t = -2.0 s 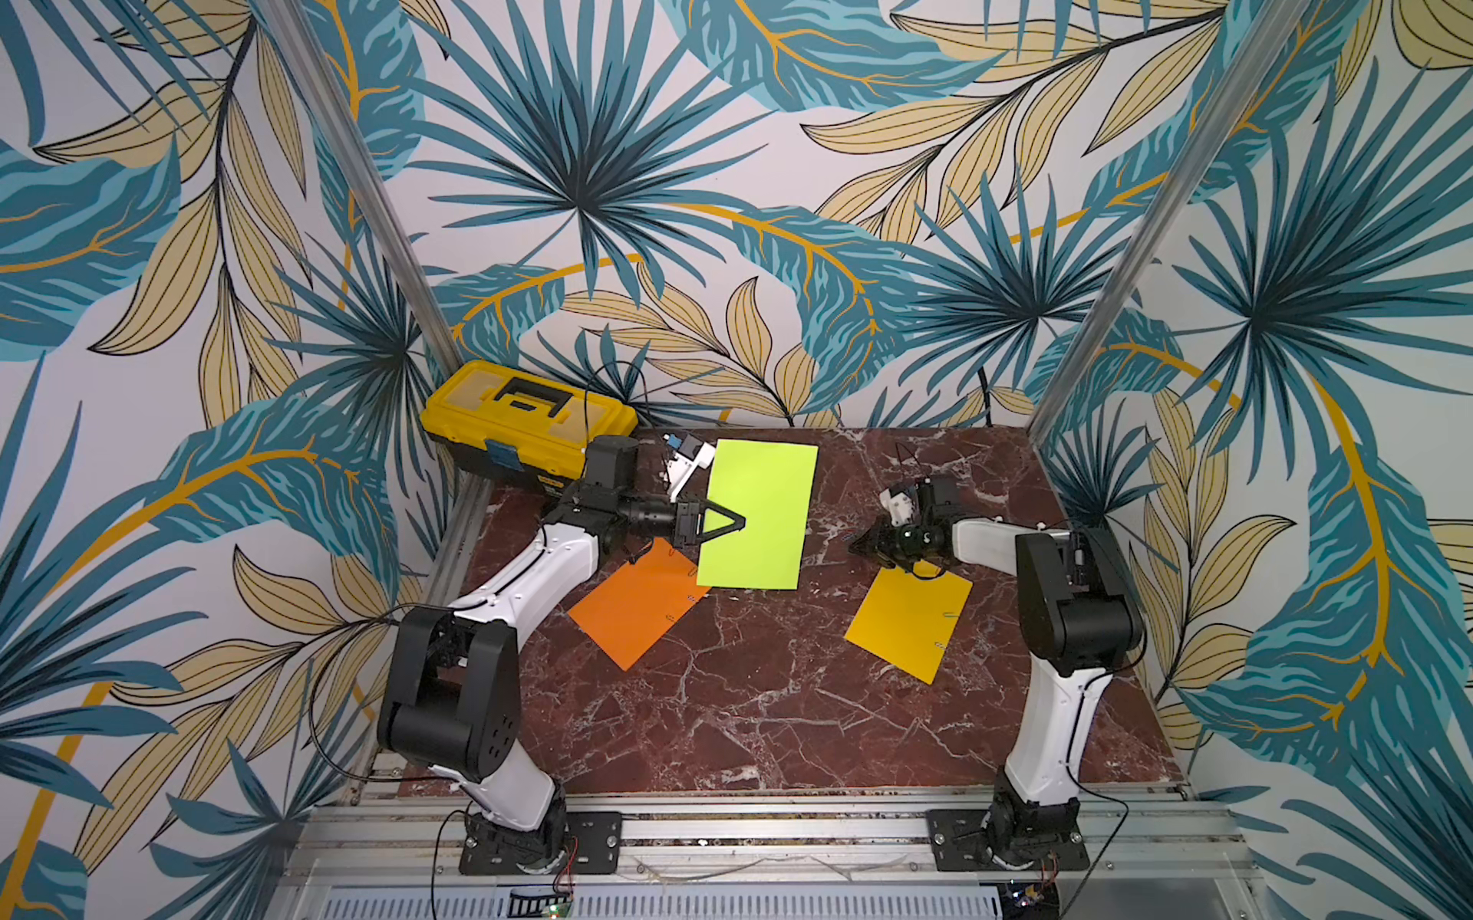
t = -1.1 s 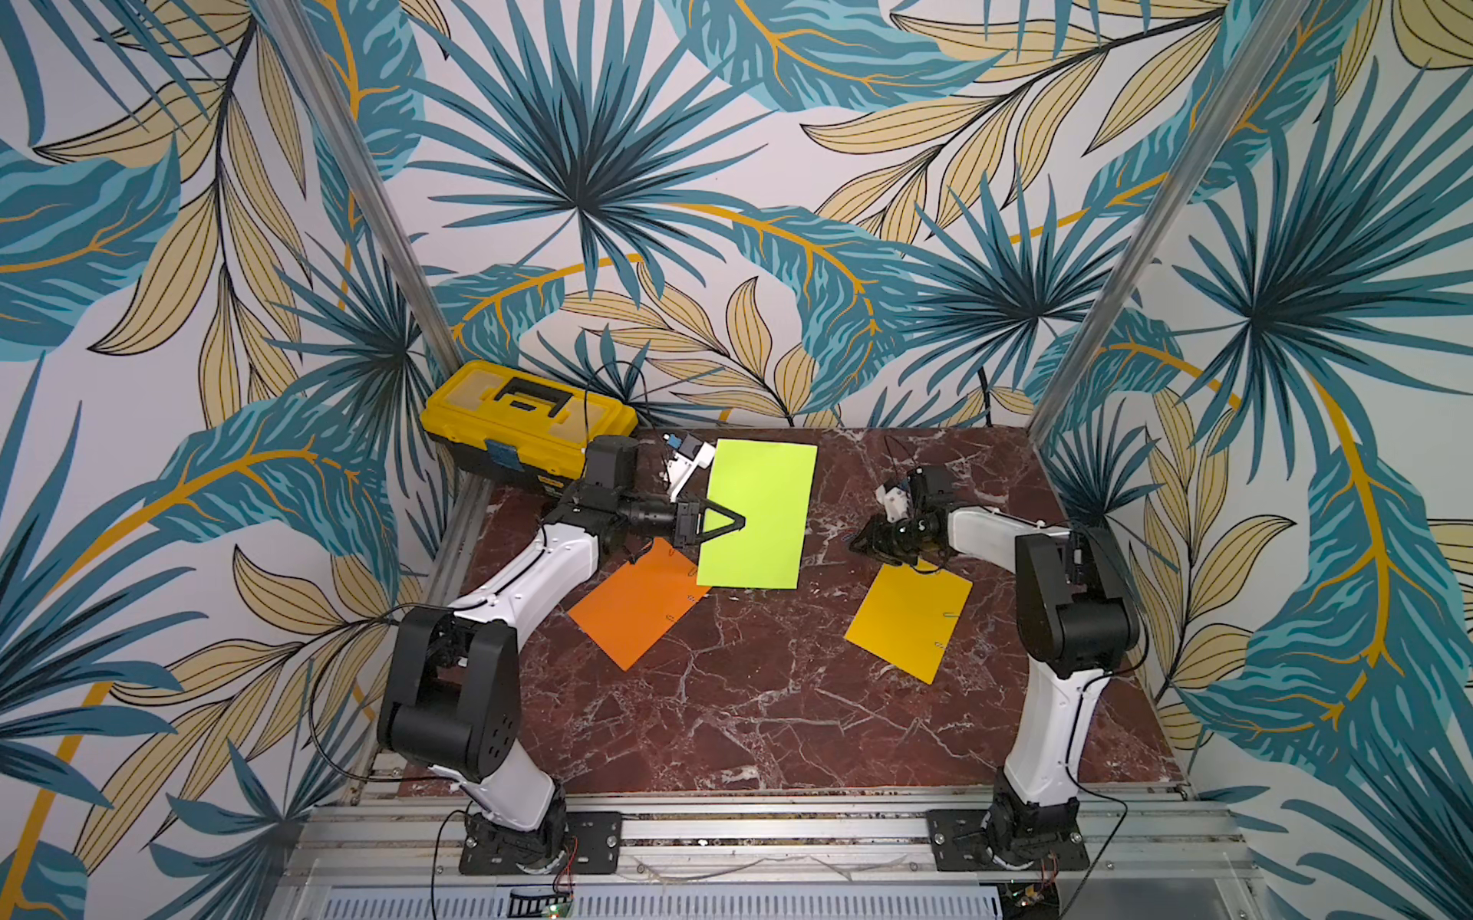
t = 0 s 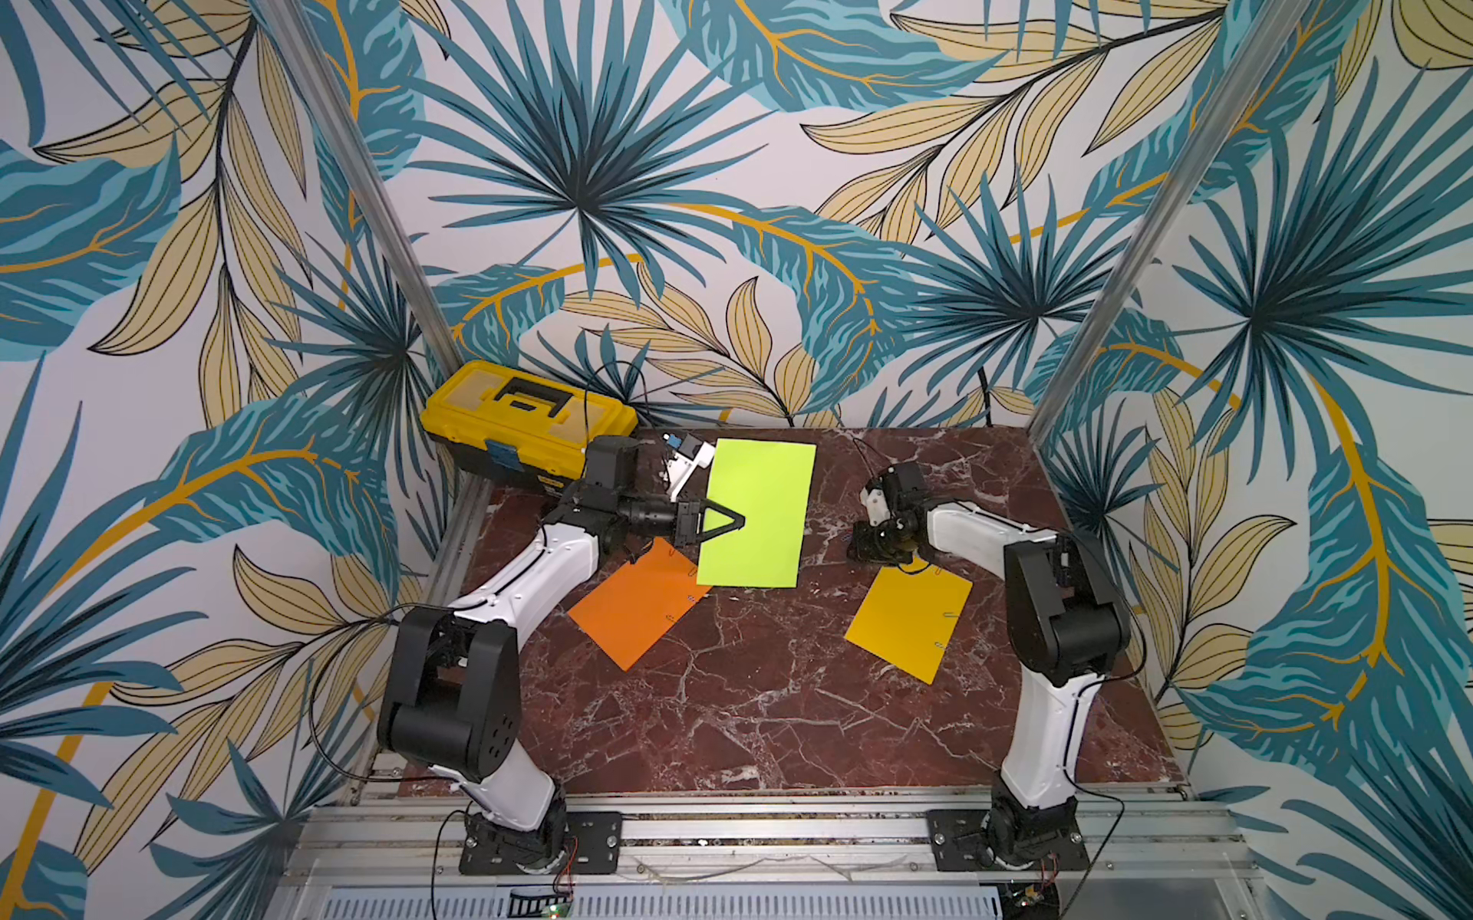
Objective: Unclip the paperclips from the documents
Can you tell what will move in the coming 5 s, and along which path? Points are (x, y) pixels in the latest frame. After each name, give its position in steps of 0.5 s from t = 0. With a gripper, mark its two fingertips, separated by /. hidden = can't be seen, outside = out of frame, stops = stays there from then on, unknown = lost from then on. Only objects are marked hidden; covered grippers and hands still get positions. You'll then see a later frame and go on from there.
lime green paper sheet: (757, 513) (757, 513) (757, 513) (757, 513) (748, 513) (727, 485) (725, 485) (744, 495) stops
robot's left gripper: (742, 521)/(742, 521) (742, 521)/(742, 521) (742, 520)/(742, 521) (741, 520)/(741, 520) (737, 521)/(737, 521) (719, 490)/(719, 490) (702, 483)/(706, 481) (673, 495)/(700, 487) (678, 491)/(710, 483) (705, 516)/(736, 510) (704, 527)/(735, 522)
robot's right gripper: (849, 554)/(862, 556) (841, 556)/(855, 555) (843, 562)/(857, 561) (845, 564)/(859, 563) (840, 556)/(857, 557) (832, 555)/(848, 560) (827, 560)/(843, 566) (827, 561)/(842, 567) (845, 580)/(865, 587) (866, 604)/(889, 611) (848, 624)/(871, 629)

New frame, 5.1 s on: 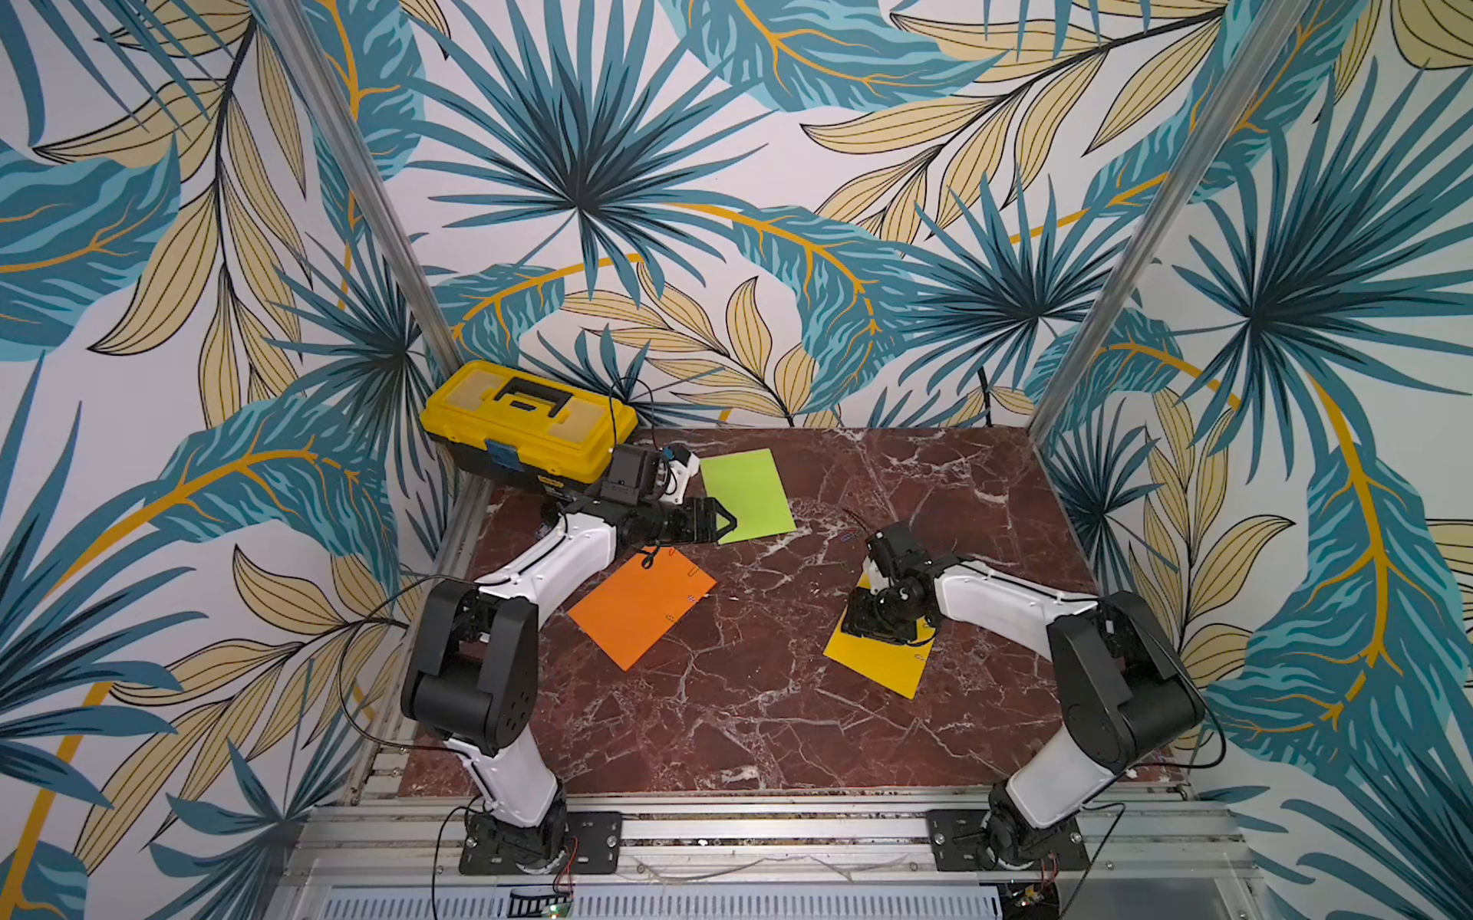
yellow paper sheet: (888, 628) (876, 655) (875, 660) (839, 655) (805, 652) (801, 653) stops
robot's left gripper: (703, 528)/(735, 523) (703, 537)/(734, 532) (717, 552)/(748, 548) (722, 571)/(753, 568) (730, 584)/(761, 584) (737, 603)/(769, 604) (741, 605)/(772, 605) (745, 610)/(773, 610) stops
robot's right gripper: (844, 630)/(868, 634) (837, 670)/(863, 673) (866, 638)/(903, 645) (835, 637)/(870, 642) (787, 636)/(819, 637) (812, 613)/(845, 617) (823, 614)/(855, 622) (817, 609)/(847, 618) (809, 605)/(838, 615) (799, 609)/(827, 617) (795, 613)/(818, 619)

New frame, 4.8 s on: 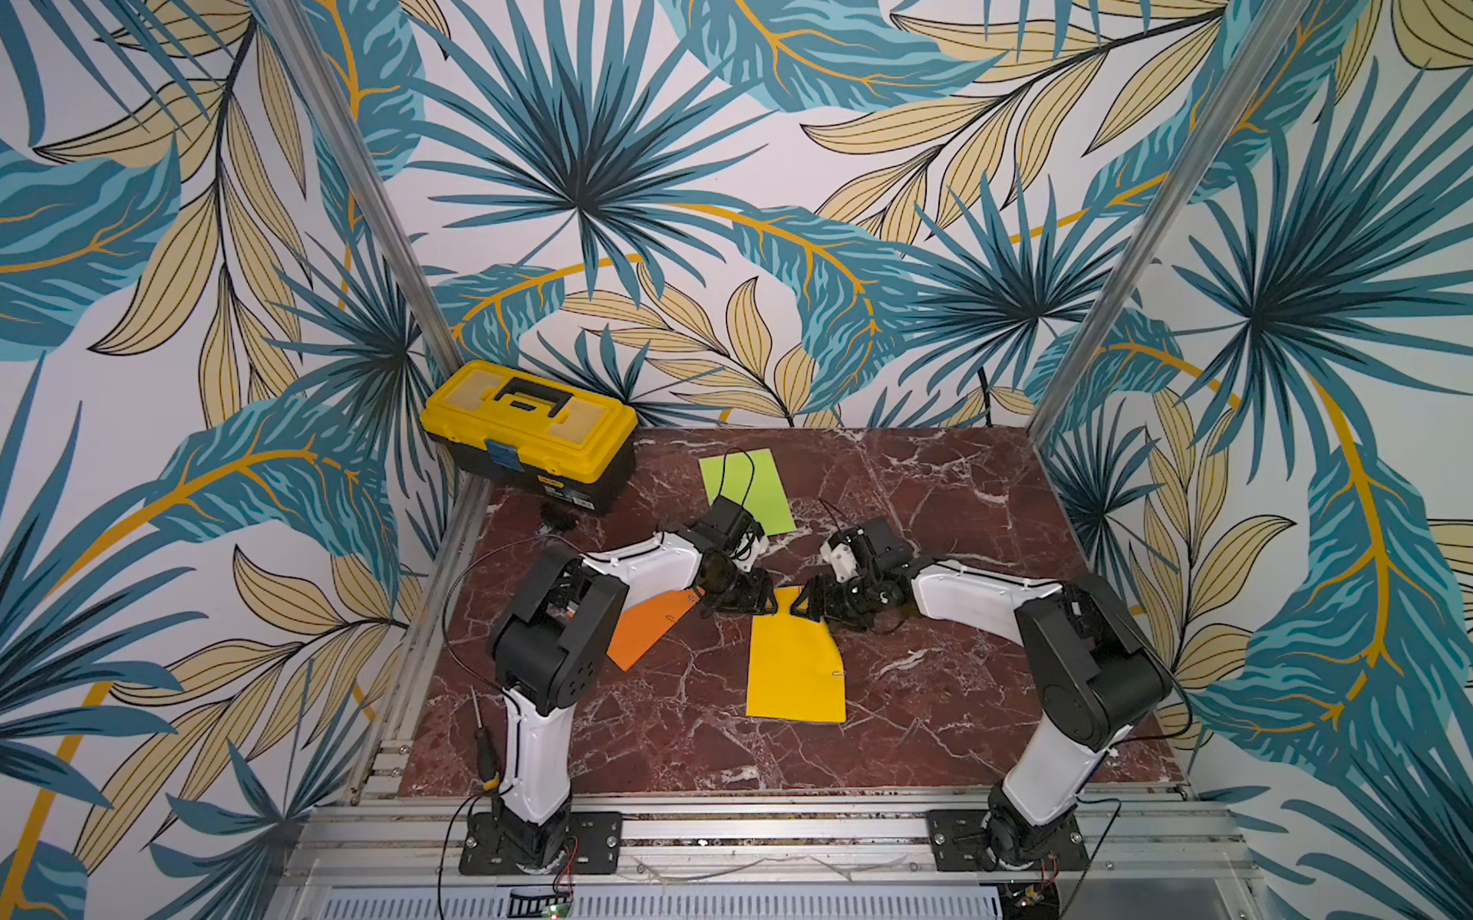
robot's left gripper: (755, 610)/(776, 611) (755, 610)/(777, 611) (751, 608)/(774, 609) (732, 582)/(756, 579) (749, 579)/(769, 578) (763, 584)/(775, 582) (774, 593)/(783, 592) stops
robot's right gripper: (793, 612)/(820, 618) (799, 615)/(815, 618) (801, 616)/(811, 618) (805, 613)/(815, 614) (800, 601)/(809, 600) (799, 599)/(807, 597) (798, 593)/(805, 592) (797, 592)/(804, 591) (797, 595)/(810, 593) (806, 603)/(827, 599) (820, 590)/(844, 581)

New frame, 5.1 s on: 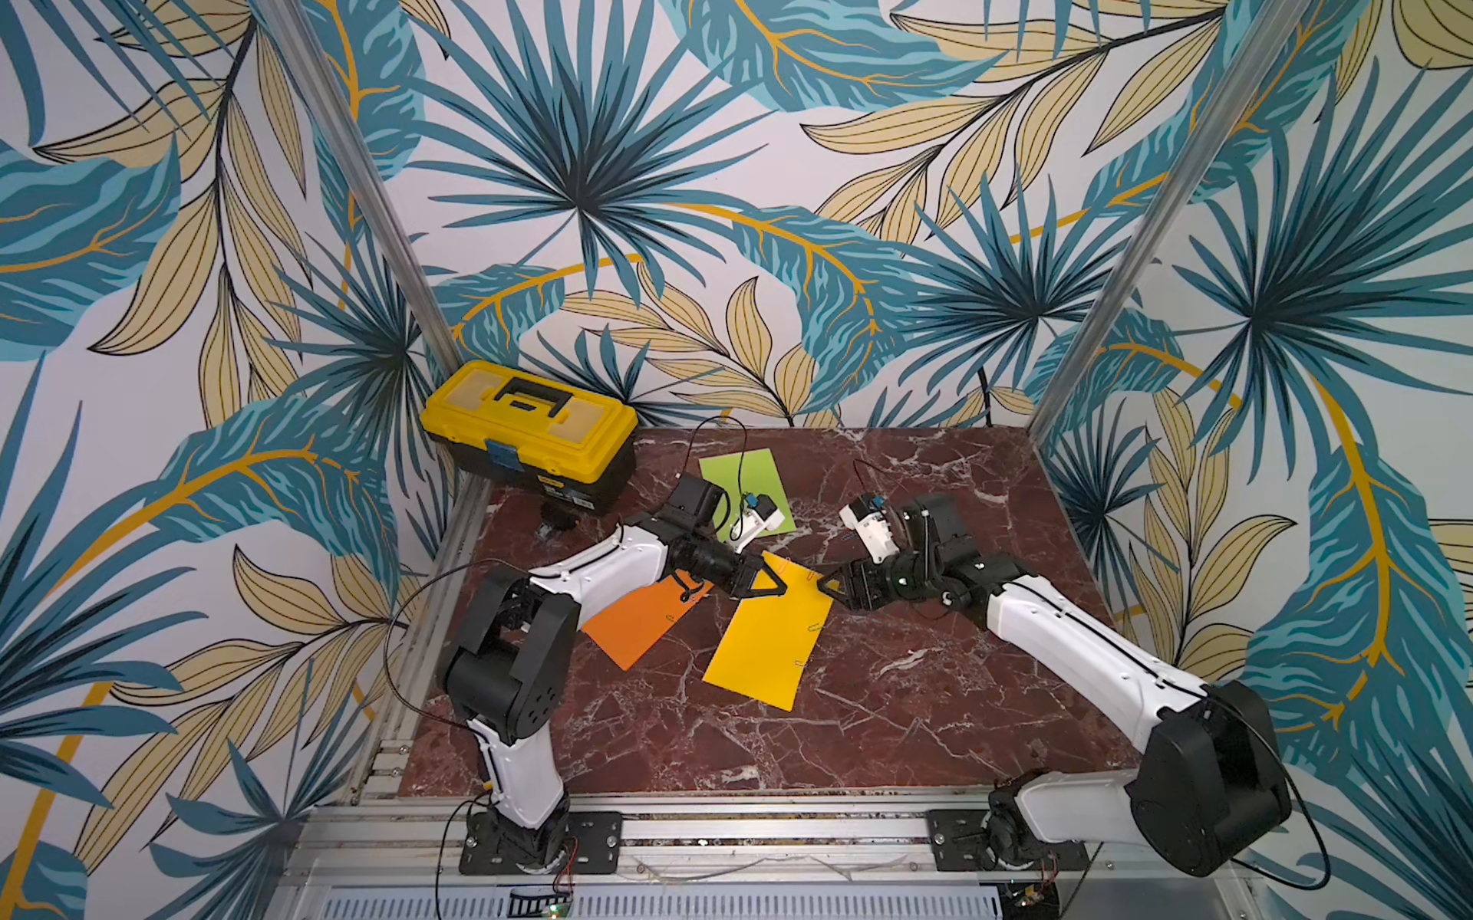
robot's right gripper: (820, 585)/(843, 575) (815, 575)/(833, 562) (802, 576)/(813, 564) (794, 572)/(801, 561) (792, 571)/(797, 562) (793, 568)/(794, 564) (795, 566)/(795, 565) (795, 568)/(795, 568) (801, 561)/(801, 561) stops

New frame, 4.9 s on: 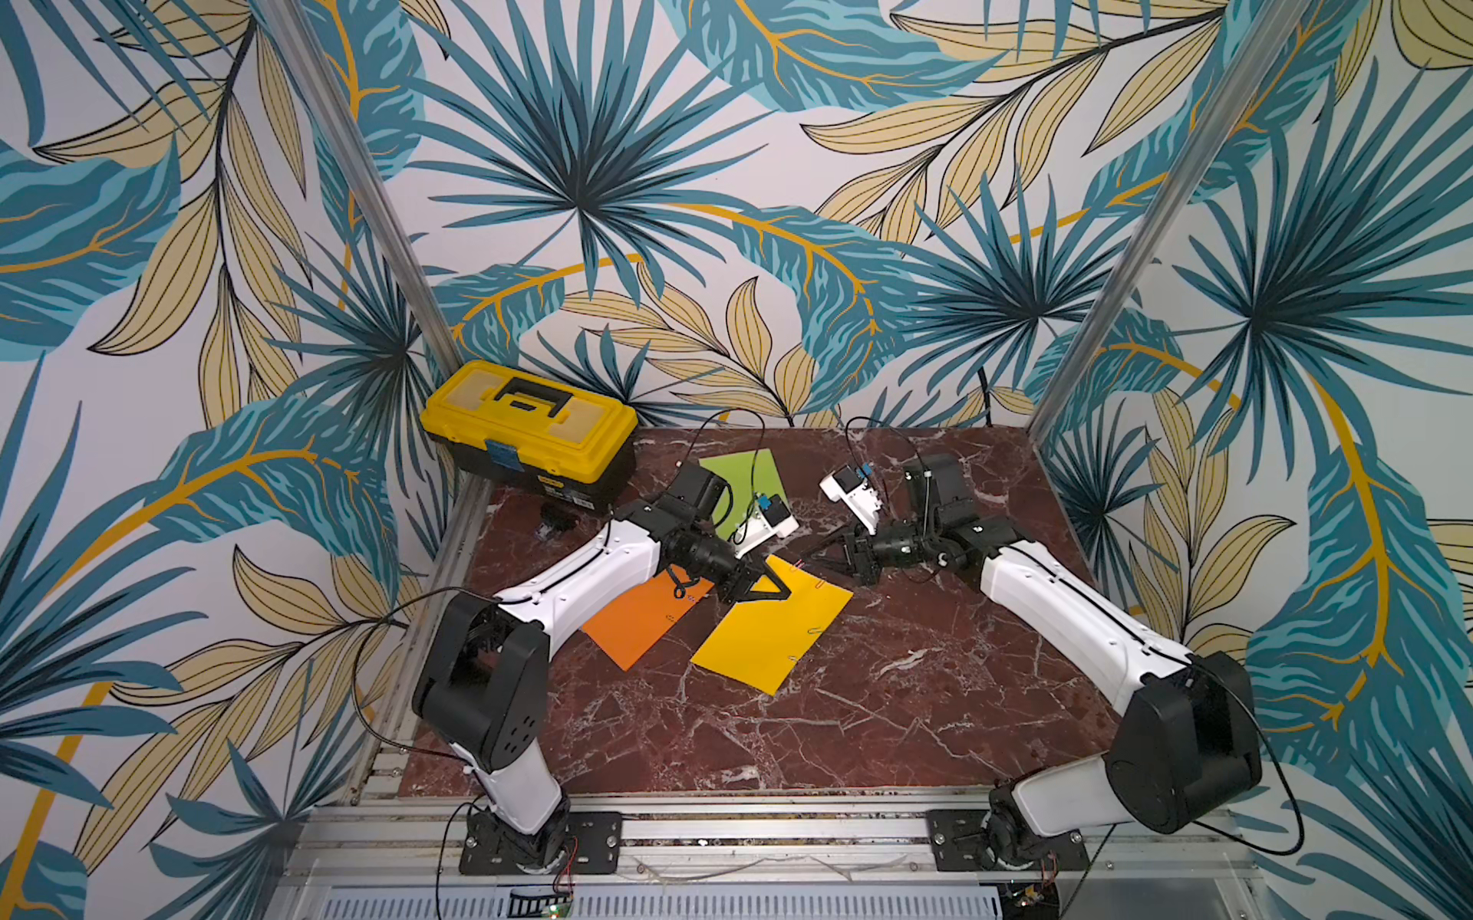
robot's right gripper: (804, 556)/(804, 556) (802, 560)/(804, 556) (799, 563)/(800, 561) (800, 562)/(800, 562) (807, 554)/(807, 554) (842, 524)/(842, 524) (861, 542)/(861, 542) (863, 556)/(863, 556) (863, 557)/(863, 557) (859, 558)/(869, 563) (865, 550)/(876, 554)

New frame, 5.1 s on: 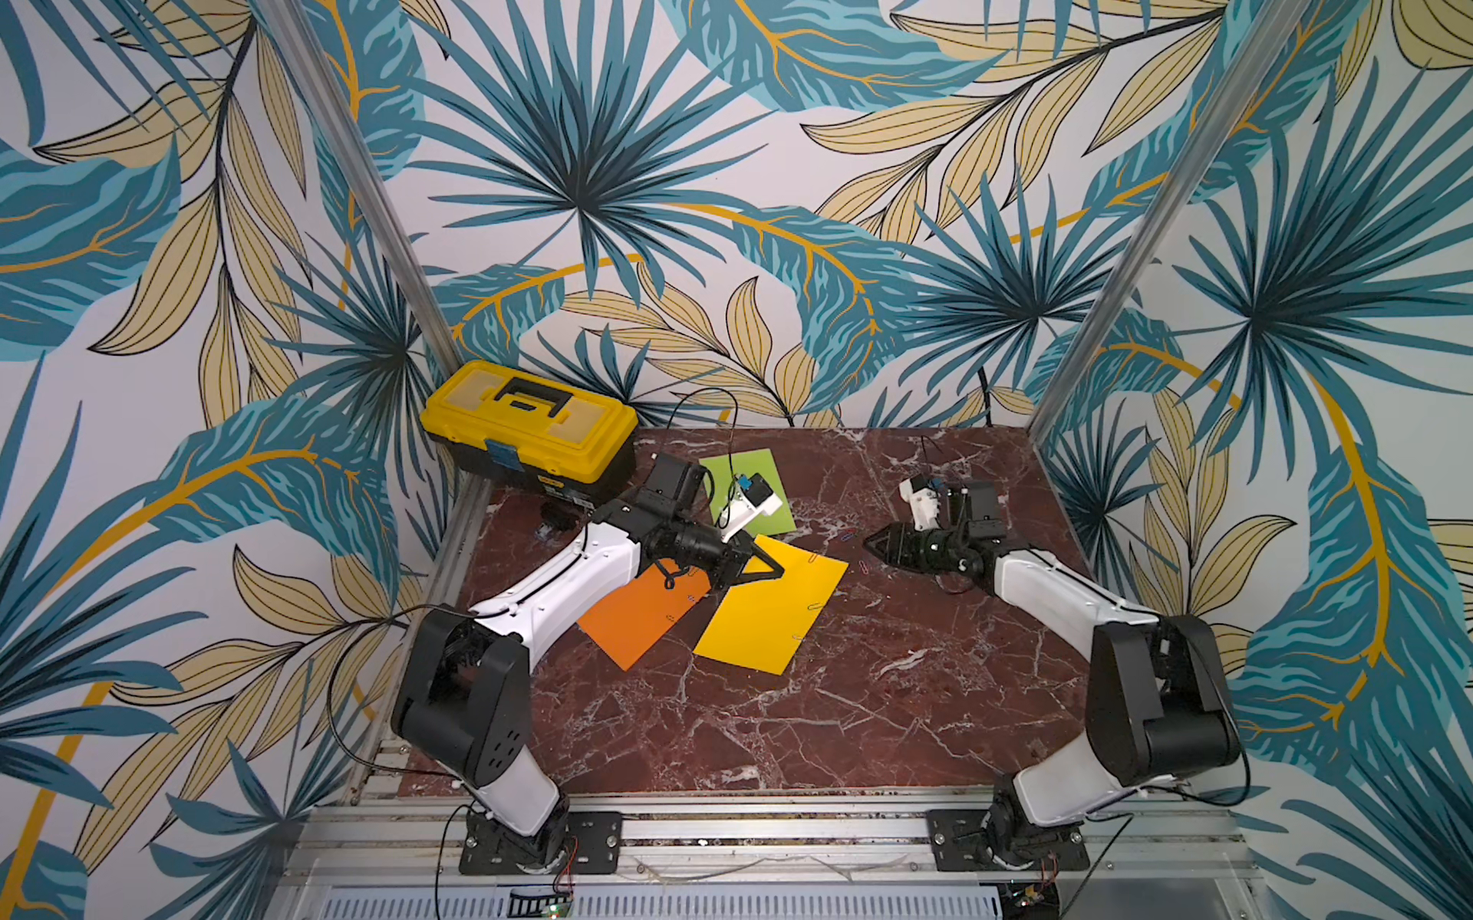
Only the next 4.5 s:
robot's right gripper: (865, 544)/(876, 547) (852, 555)/(863, 549) (840, 561)/(847, 549) (822, 569)/(827, 555) (810, 566)/(810, 563) (808, 566)/(808, 566) (805, 572)/(805, 572) (809, 560)/(815, 545) stops

